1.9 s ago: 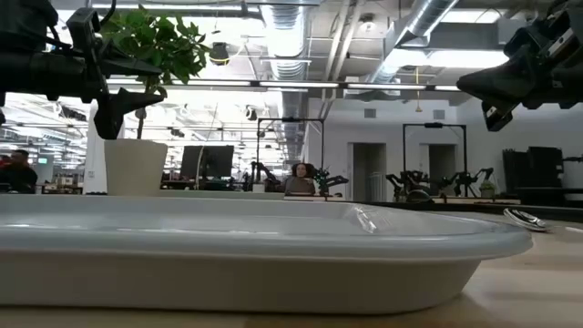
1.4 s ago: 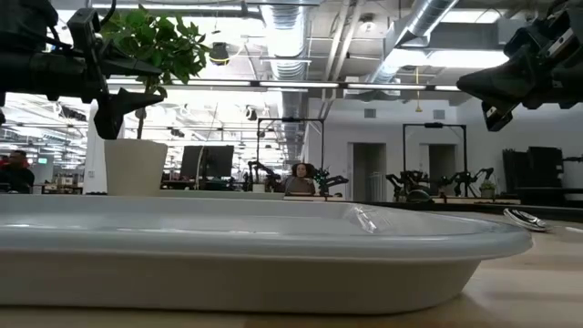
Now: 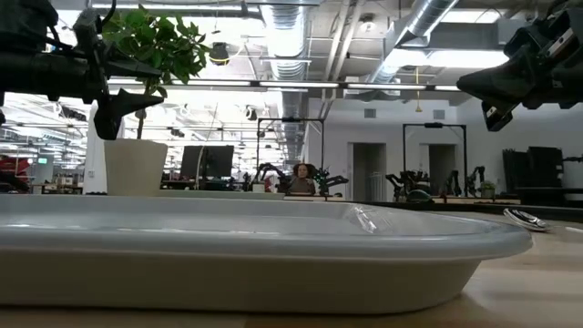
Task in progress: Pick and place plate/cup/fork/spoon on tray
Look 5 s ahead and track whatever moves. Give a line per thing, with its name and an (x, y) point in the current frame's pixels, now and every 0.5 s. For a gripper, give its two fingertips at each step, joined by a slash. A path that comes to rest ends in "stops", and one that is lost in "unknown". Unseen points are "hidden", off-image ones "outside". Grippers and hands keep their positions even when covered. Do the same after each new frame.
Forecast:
robot's left gripper: (163, 102)/(164, 81) (160, 106)/(164, 86) (160, 107)/(164, 85) (157, 108)/(161, 87) (160, 76)/(158, 52) (158, 72)/(157, 48) (156, 111)/(161, 89) (150, 125)/(158, 104) stops
robot's right gripper: (460, 87)/(457, 91) (455, 74)/(452, 81) (450, 79)/(448, 85) (449, 76)/(448, 82) outside/(455, 1) (450, 37)/(451, 42) outside outside outside outside outside

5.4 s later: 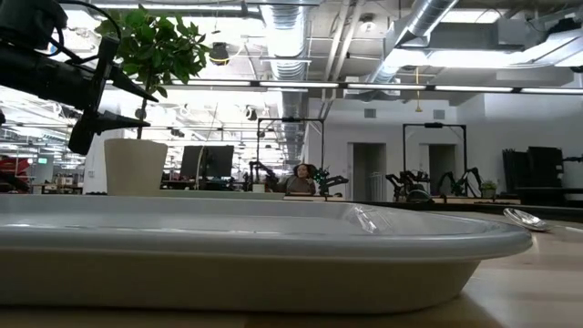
teal cup: hidden hidden (427, 164) (362, 174) (340, 174) (307, 158) (306, 176) (302, 176) (297, 178) stops
robot's left gripper: (150, 126)/(158, 105) (150, 126)/(158, 105) (152, 122)/(159, 100) (153, 121)/(159, 99) (153, 122)/(159, 99) (152, 122)/(159, 100) (152, 122)/(159, 101) (152, 123)/(159, 101) (154, 118)/(160, 95) (196, 47)/(198, 22) (273, 113)/(288, 97)
robot's right gripper: outside (535, 123)/(535, 123) (427, 151)/(427, 151) (364, 159)/(364, 159) (349, 159)/(349, 159) (315, 140)/(315, 141) (315, 164)/(315, 164) (308, 163)/(309, 164) (295, 126)/(299, 133) (341, 49)/(343, 64) outside

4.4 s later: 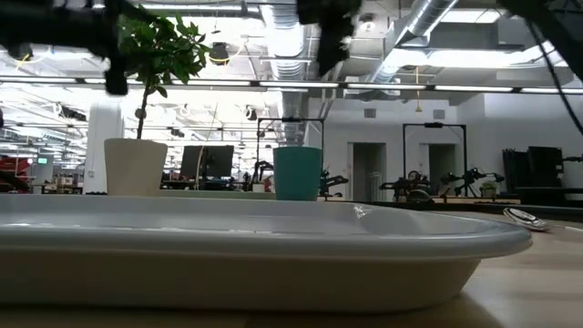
teal cup: (297, 178) (297, 178) (294, 177) (291, 177) (292, 178) (292, 178) (294, 172) (301, 141) (298, 107) (298, 130) (297, 154)
robot's left gripper: (179, 52)/(179, 27) (261, 99)/(275, 82) (284, 152)/(300, 140) (291, 148)/(301, 141) (290, 132)/(302, 123) (271, 159)/(290, 152) (276, 171)/(281, 169) (294, 125)/(294, 124) (294, 107)/(294, 107) (288, 140)/(288, 140) (282, 156)/(282, 156)
robot's right gripper: (325, 62)/(327, 76) outside/(380, 7) outside outside outside outside outside outside outside outside/(392, 5) outside/(392, 4)

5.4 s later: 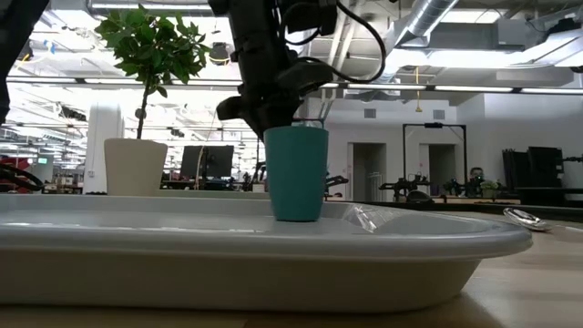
pale green plate: (221, 197) (221, 197) (221, 197) (221, 197) (221, 197) (221, 197) (221, 197) (223, 197) (235, 194) (266, 160) (284, 101)
robot's left gripper: (282, 161)/(282, 161) (280, 161)/(287, 161) (287, 144)/(308, 138) (279, 107)/(302, 91) (201, 99)/(222, 93) (156, 160)/(180, 159) (150, 187)/(175, 185) (158, 207)/(171, 206) (186, 196)/(186, 196) (227, 155)/(227, 155) (254, 89)/(254, 89)

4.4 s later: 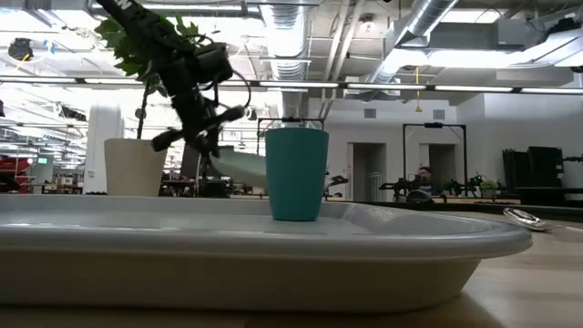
pale green plate: (262, 171) (280, 113) (265, 77) (202, 75) (139, 74) (133, 101) (179, 127) (196, 152) (188, 185) (195, 197) (205, 204)
light grey tray: (244, 255) (244, 255) (244, 255) (244, 255) (244, 255) (244, 255) (249, 255) (257, 254) (264, 254) (268, 254) (270, 254)
robot's left gripper: (220, 164)/(220, 164) (255, 103)/(255, 103) (217, 61)/(217, 61) outside (57, 52)/(57, 52) (82, 132)/(82, 132) (109, 189)/(109, 189) (134, 185)/(134, 185) (126, 190)/(132, 186) (117, 191)/(148, 172) (109, 171)/(144, 149)

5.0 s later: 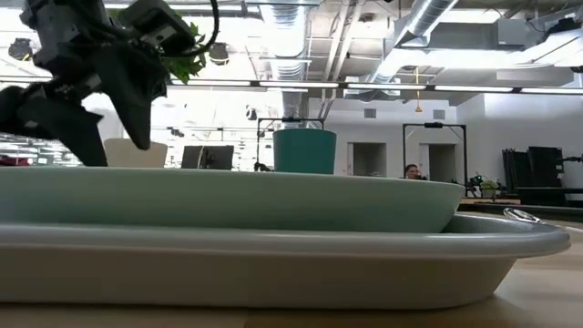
orange and grey utensil: hidden hidden hidden hidden hidden hidden hidden (348, 87) (353, 57) (363, 5) (353, 17)
robot's left gripper: (109, 171)/(144, 149) (122, 126)/(152, 105) (154, 97)/(176, 77) (131, 100)/(153, 84) (126, 103)/(148, 89) (124, 105)/(145, 91) (127, 105)/(147, 92) (157, 94)/(175, 78) (235, 6)/outside outside outside
robot's right gripper: outside/(386, 3) outside/(381, 2) (331, 63)/(340, 74) (316, 155)/(331, 159) (313, 178)/(330, 180) (312, 205)/(331, 206) (329, 210)/(332, 210) (323, 146)/(324, 146) (340, 18)/(340, 18) outside (318, 4)/(318, 6)

